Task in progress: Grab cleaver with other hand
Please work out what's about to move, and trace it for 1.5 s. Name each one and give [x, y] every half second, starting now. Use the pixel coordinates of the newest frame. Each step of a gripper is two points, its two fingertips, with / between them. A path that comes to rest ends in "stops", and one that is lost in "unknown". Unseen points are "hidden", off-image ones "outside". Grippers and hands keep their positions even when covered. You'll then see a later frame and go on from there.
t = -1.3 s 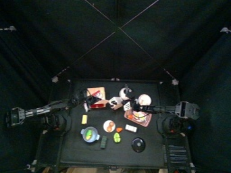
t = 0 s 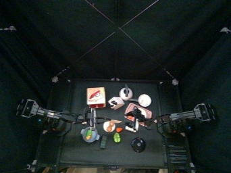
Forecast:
right gripper: [125, 117]/[125, 124] [123, 119]/[121, 125] [122, 121]/[120, 125] [122, 123]/[121, 125]

